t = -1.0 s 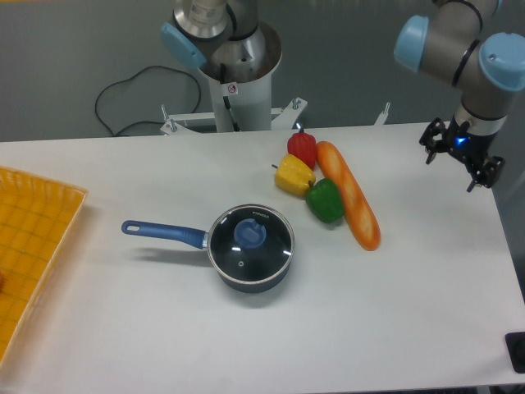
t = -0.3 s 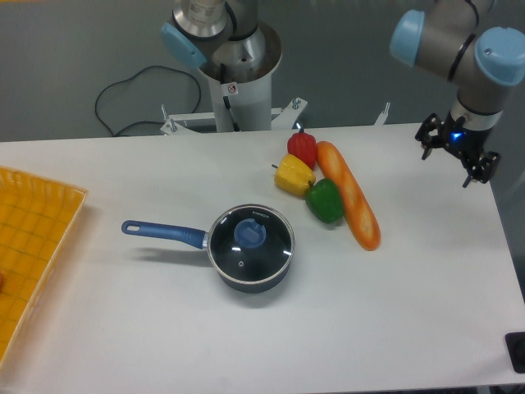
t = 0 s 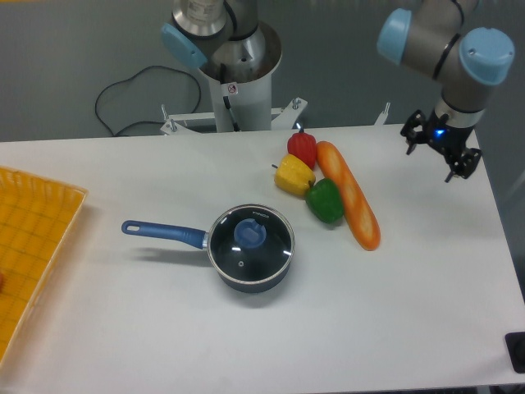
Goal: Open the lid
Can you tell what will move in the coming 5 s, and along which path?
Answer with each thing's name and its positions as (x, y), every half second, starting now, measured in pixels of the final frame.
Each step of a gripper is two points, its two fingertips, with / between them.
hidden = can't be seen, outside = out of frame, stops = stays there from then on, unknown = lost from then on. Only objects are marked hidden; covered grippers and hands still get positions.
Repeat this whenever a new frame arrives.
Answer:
gripper: (451, 179)/(414, 154) (428, 163)/(391, 138) (391, 157)/(354, 132) (351, 174)/(313, 152) (327, 182)/(290, 159) (308, 203)/(274, 177) (294, 216)/(260, 190) (283, 225)/(250, 199) (282, 231)/(249, 205) (278, 236)/(245, 210) (271, 240)/(238, 214)

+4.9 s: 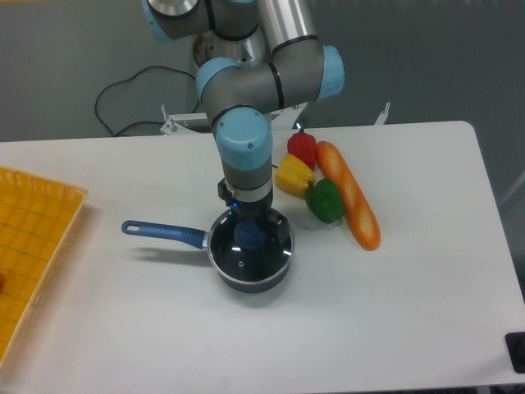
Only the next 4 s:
glass lid with blue knob: (250, 244) (250, 244) (250, 244) (250, 244) (250, 244) (251, 243) (251, 242) (268, 235) (295, 226)
gripper: (271, 240)/(238, 214) (271, 242)/(238, 217) (270, 245)/(237, 220) (268, 248)/(235, 222) (265, 247)/(237, 226) (262, 245)/(241, 229) (259, 241)/(245, 230) (267, 236)/(252, 225) (302, 225)/(287, 213)

